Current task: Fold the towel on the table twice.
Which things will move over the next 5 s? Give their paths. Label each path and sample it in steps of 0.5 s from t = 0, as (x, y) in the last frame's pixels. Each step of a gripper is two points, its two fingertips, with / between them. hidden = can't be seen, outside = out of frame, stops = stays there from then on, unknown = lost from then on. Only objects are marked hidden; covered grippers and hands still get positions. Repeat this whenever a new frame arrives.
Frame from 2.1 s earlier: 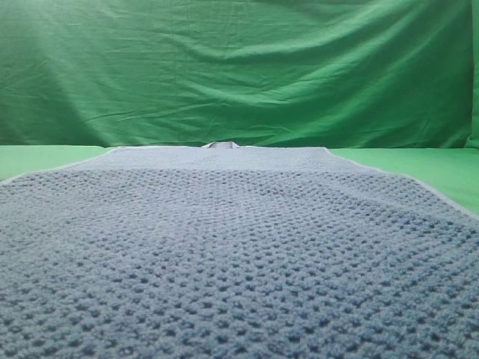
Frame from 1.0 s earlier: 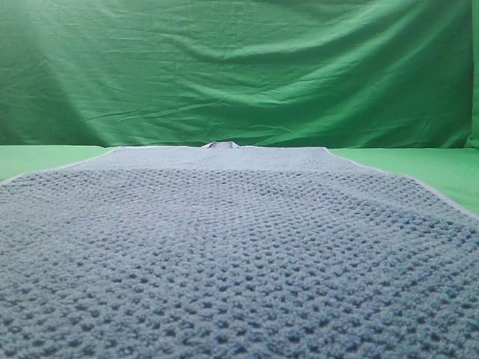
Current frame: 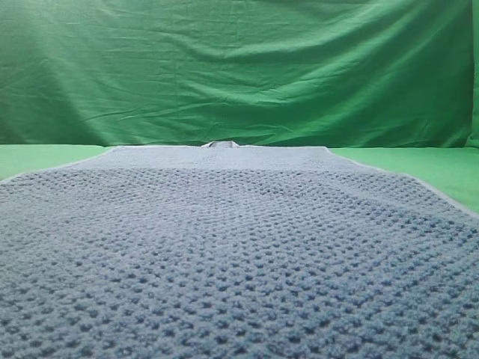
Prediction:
left gripper: outside outside outside outside outside (19, 117)/(32, 114) (23, 159)/(36, 156) (7, 160)/(84, 154) (10, 167)/(86, 161) (14, 172)/(88, 167) (19, 173)/(88, 168)
right gripper: outside outside outside outside outside (423, 102)/(435, 105) (387, 132)/(399, 135) (348, 130)/(425, 138) (338, 154)/(413, 159) (333, 173)/(405, 176) (343, 175)/(405, 177)

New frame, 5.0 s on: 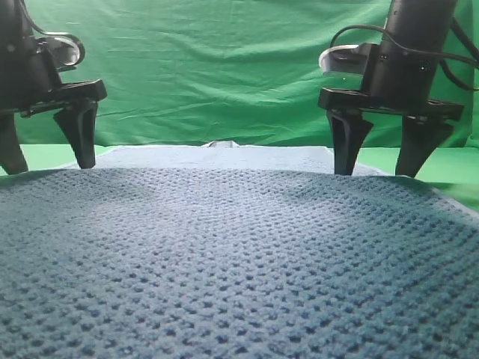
blue waffle-textured towel: (239, 251) (240, 249) (241, 239) (239, 151) (239, 85) (241, 79) (241, 79) (249, 79) (248, 80) (239, 81) (236, 84)
left gripper: (19, 173)/(88, 168) (47, 173)/(61, 174) (67, 145)/(77, 145) (91, 58)/(99, 58) outside outside outside outside outside outside outside
right gripper: (343, 175)/(405, 177) (367, 173)/(381, 174) (352, 115)/(362, 116) (342, 29)/(350, 30) outside outside outside outside outside outside outside

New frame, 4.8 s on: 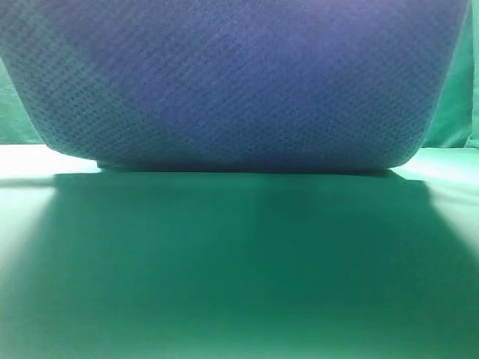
blue waffle-textured towel: (235, 82) (238, 85) (239, 90) (239, 108) (240, 138) (242, 149) (242, 158) (240, 168) (239, 173) stops
left gripper: outside outside outside outside (49, 69)/(58, 65) (82, 96)/(91, 93) (94, 121)/(103, 118) (76, 124)/(122, 122) outside outside outside
right gripper: outside outside outside outside (415, 41)/(424, 46) (386, 81)/(395, 84) (373, 109)/(382, 111) (355, 112)/(401, 112) outside outside outside

